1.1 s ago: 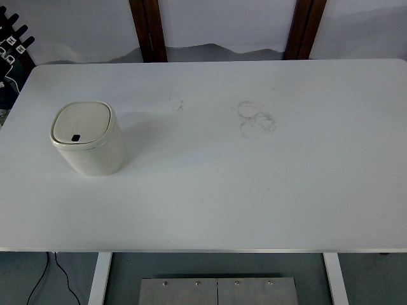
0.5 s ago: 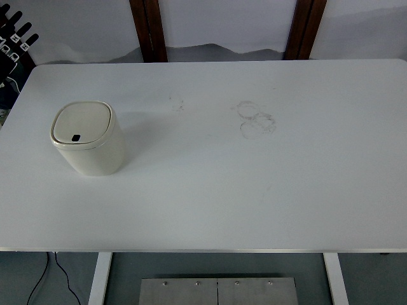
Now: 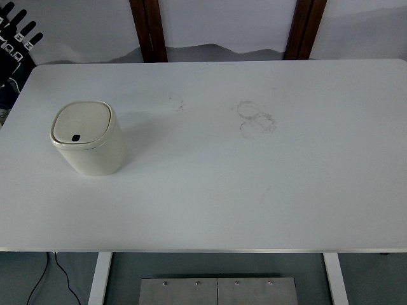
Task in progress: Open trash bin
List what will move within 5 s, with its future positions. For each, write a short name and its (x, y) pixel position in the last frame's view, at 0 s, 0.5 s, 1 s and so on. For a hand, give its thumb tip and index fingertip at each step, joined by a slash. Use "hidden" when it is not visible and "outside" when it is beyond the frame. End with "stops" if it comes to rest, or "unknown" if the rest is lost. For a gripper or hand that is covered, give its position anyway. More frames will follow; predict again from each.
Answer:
black and white robot hand: (16, 27)/(42, 34) (24, 33)/(46, 43) (30, 37)/(48, 44) (42, 45)/(52, 47) (61, 81)/(63, 75) (82, 94)/(83, 84) (72, 119)/(68, 110) (87, 134)/(85, 122) (79, 139)/(74, 128) (80, 146)/(80, 134) (81, 154)/(86, 141)

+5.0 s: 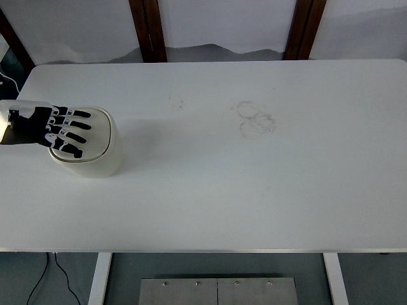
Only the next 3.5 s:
cream lidded trash bin: (86, 142) (81, 142) (79, 139) (76, 133) (74, 127) stops
black and white robot hand: (81, 154)/(86, 142) (78, 149)/(83, 132) (77, 140)/(74, 129) (72, 102)/(71, 89) outside outside outside outside

